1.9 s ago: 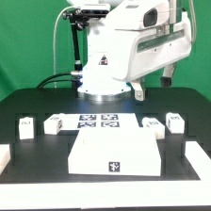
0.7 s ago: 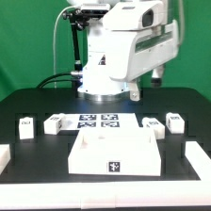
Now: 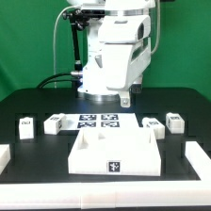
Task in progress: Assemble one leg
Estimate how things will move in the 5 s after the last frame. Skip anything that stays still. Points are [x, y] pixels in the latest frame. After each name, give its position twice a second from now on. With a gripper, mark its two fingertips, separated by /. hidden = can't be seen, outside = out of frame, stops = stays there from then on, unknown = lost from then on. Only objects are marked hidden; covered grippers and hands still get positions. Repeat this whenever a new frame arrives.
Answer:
white square tabletop: [115, 151] [115, 151] [115, 151] [115, 151] [115, 151] [114, 150] [113, 150] [113, 150] [128, 154] [144, 158] [148, 160]
gripper: [127, 105]/[136, 93] [124, 114]/[126, 103] [124, 116]/[124, 106] [113, 132]/[114, 120] [111, 140]/[114, 127] [112, 136]/[113, 131] [112, 134]/[112, 133] [112, 134]/[112, 133] [120, 142]/[120, 141] [129, 144]/[129, 143] [138, 145]/[138, 144]

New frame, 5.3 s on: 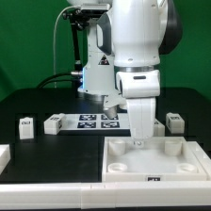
gripper: [139, 146]/[139, 144] [139, 146]/[139, 145] [140, 152]/[137, 139] [141, 148]/[138, 135] [149, 120]/[150, 111] [145, 120]/[154, 112] [137, 118]/[162, 112] [150, 116]/[179, 112] [170, 113]/[197, 109] [165, 112]/[193, 108] [165, 111]/[193, 108]

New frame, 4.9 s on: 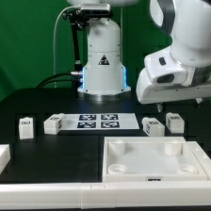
white table leg with tags: [175, 123] [175, 123] [175, 123] [175, 123] [177, 123] [175, 109] [173, 91] [176, 94] [176, 96] [179, 95] [180, 96]
gripper: [165, 111]/[193, 107] [166, 116]/[192, 113] [163, 123]/[189, 120] [165, 124]/[190, 121] [172, 123]/[184, 122] [169, 114]/[181, 112] [167, 88]/[180, 86] [170, 94]/[183, 92] [170, 93]/[183, 91] [173, 91]/[187, 89] [173, 92]/[187, 90]

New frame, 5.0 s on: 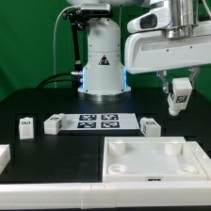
white table leg with tags: [180, 96] [186, 108] [191, 109] [188, 116] [189, 121] [190, 126] [191, 131] [190, 139] [189, 147] [192, 147] [196, 148]
gripper: [173, 92]/[187, 90] [178, 104]/[193, 102] [181, 104]/[198, 101] [177, 111]/[195, 108] [178, 112]/[196, 110] [177, 118]/[194, 115] [181, 125]/[198, 122] [179, 133]/[197, 131] [178, 140]/[196, 137] [181, 141]/[198, 138] [171, 144]/[207, 138]

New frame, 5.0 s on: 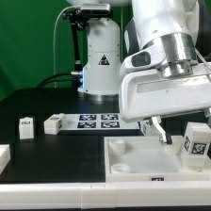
white table leg with tags: [196, 148] [196, 148] [196, 148] [196, 148] [196, 148] [196, 148] [195, 148] [193, 147] [191, 147] [191, 147] [194, 147]
gripper: [171, 144]/[207, 138] [170, 144]/[208, 137] [171, 145]/[208, 138] [174, 143]/outside [176, 143]/outside [172, 145]/outside [179, 145]/[209, 140] [184, 144]/[202, 142] [182, 143]/[201, 143] [187, 141]/[203, 144] [193, 138]/[209, 144]

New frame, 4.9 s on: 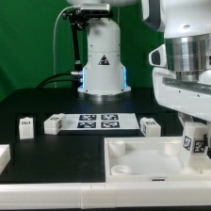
gripper: [194, 138]/[209, 144] [183, 140]/outside [180, 145]/outside [181, 148]/outside [188, 146]/[204, 143] [185, 145]/[203, 144] [182, 144]/[199, 148] [193, 143]/[203, 149] [190, 141]/outside [179, 144]/outside [177, 148]/outside

